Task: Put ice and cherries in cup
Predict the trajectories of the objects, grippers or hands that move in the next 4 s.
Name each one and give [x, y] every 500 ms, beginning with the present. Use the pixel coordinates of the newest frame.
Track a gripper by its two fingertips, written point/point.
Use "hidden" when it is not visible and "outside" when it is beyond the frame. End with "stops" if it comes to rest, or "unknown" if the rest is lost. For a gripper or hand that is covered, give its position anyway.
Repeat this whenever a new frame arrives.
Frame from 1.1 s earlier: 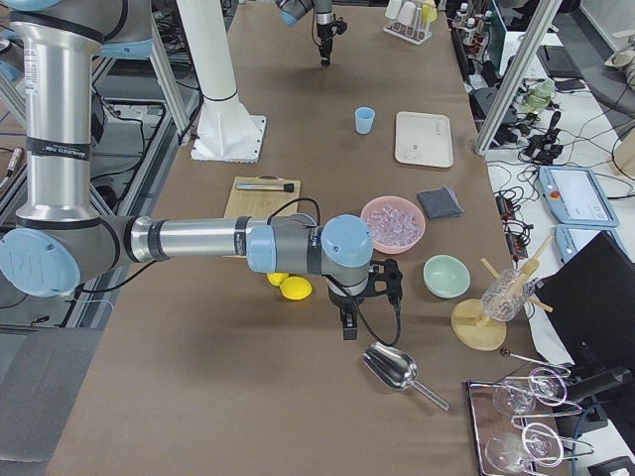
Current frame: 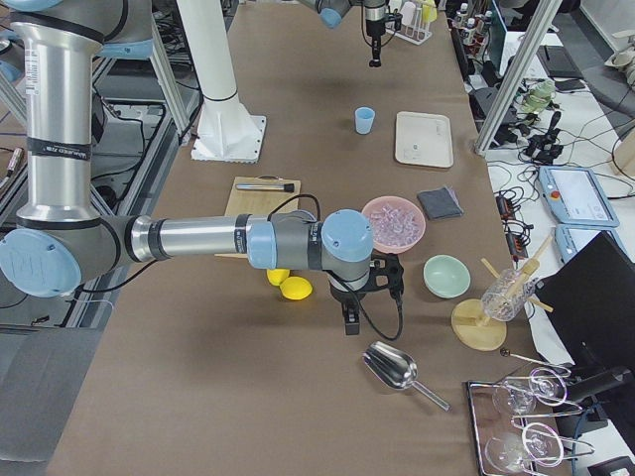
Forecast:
robot's left gripper: [376, 64]/[376, 67] [371, 86]/[371, 89] [370, 98]/[370, 101] [370, 95]/[369, 102] [360, 79]/[360, 90] [367, 41]/[366, 52] outside/[365, 8] outside outside

